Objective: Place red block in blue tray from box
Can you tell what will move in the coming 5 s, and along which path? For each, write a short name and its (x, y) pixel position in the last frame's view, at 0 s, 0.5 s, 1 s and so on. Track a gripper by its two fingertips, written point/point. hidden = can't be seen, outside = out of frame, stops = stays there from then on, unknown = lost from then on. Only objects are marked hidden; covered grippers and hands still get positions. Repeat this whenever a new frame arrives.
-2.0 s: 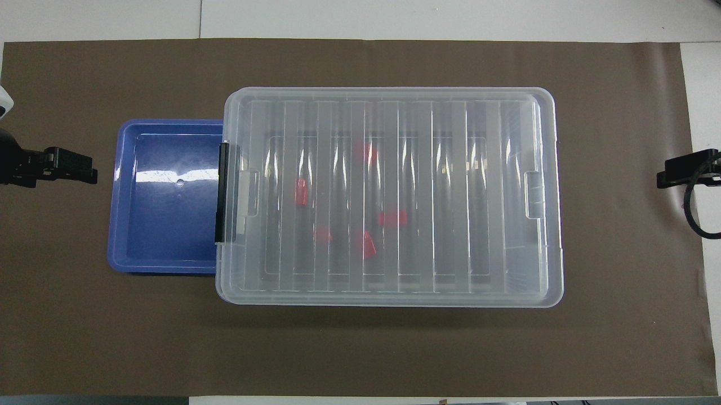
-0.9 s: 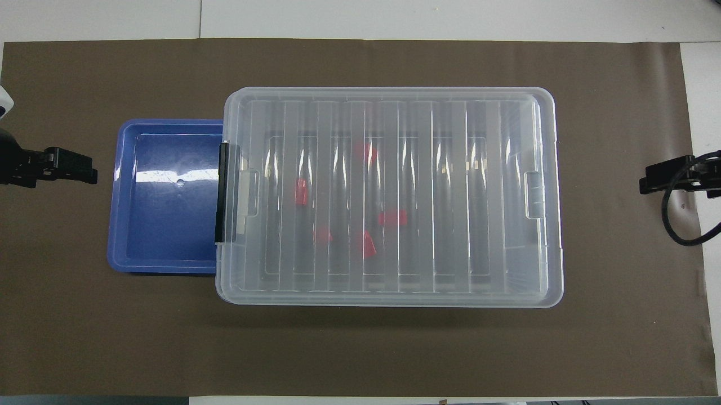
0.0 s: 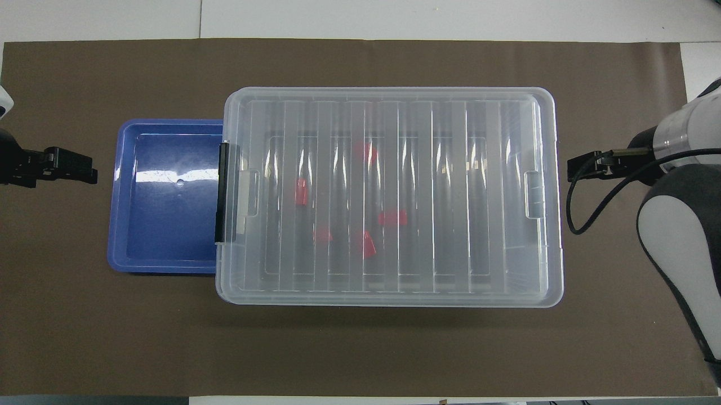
clear plastic lid: (390, 197) (390, 197) (390, 197) (407, 197) (438, 196) (458, 197) (480, 198) (492, 198) (501, 199) stops
robot's left gripper: (87, 175)/(29, 179) (87, 175)/(29, 179) (87, 175)/(29, 179) (86, 175)/(28, 179) (73, 174)/(15, 181) (78, 172)/(20, 177) (114, 163)/(56, 163) (205, 174)/(147, 172) (282, 179)/(230, 180) (307, 183)/(263, 183) (313, 193)/(273, 193)
robot's right gripper: (601, 174)/(550, 173) (587, 181)/(539, 180) (594, 185)/(547, 185) (604, 187)/(557, 188) (638, 182)/(592, 185) (660, 182)/(614, 188) (679, 183)/(634, 190) (697, 183)/(651, 192) (702, 184)/(656, 193) (704, 183)/(658, 193) outside/(675, 182)

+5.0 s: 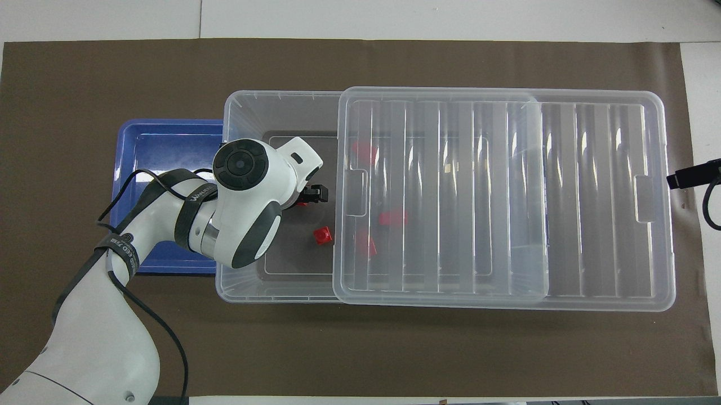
clear plastic lid: (502, 199) (502, 199) (502, 199) (502, 199) (502, 199) (502, 199) (502, 199) (502, 199) (502, 199) (487, 197) (464, 195)
red block: (300, 192) hidden hidden (275, 173) (227, 162) (173, 162) (161, 166) (174, 171) (178, 175) stops
robot's left gripper: (313, 194)/(274, 193) (311, 199)/(289, 198) (303, 194)/(289, 194) (282, 187)/(266, 187) (242, 183)/(224, 184) (179, 178)/(162, 179) (169, 181)/(154, 182) (181, 183)/(167, 183) (188, 180)/(154, 181) (176, 174)/(133, 175) (139, 171)/(87, 172)
robot's right gripper: outside/(675, 182) outside/(695, 189) (719, 173)/(660, 180) outside/(671, 185) outside/(674, 184) outside/(720, 188) outside (693, 194)/(693, 194) (668, 190)/(667, 190) (647, 186)/(647, 186) (634, 185)/(633, 185)

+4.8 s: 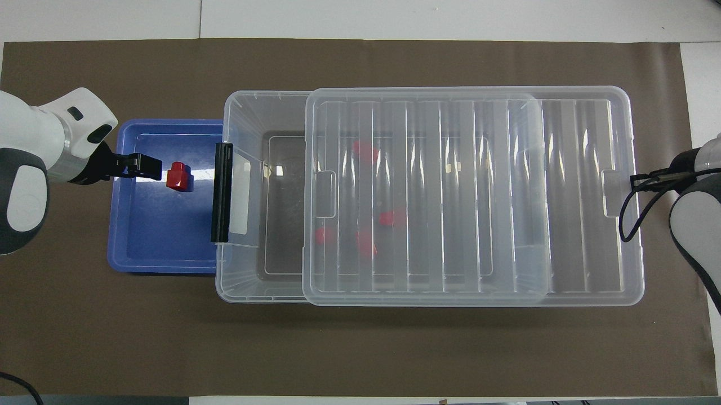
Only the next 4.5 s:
clear plastic lid: (472, 196) (450, 195) (426, 195) (401, 195) (392, 196) stops
robot's left gripper: (154, 171)/(106, 172) (105, 168)/(46, 169) (55, 173)/outside (62, 176)/outside stops
robot's right gripper: (637, 185)/(636, 185) (616, 183)/(616, 183) (584, 183)/(583, 183) (570, 184)/(570, 184) (556, 186)/(556, 186) (556, 186)/(556, 186) (585, 183)/(585, 183) (625, 193)/(617, 193) (695, 201)/(641, 196) (705, 195)/(644, 189)

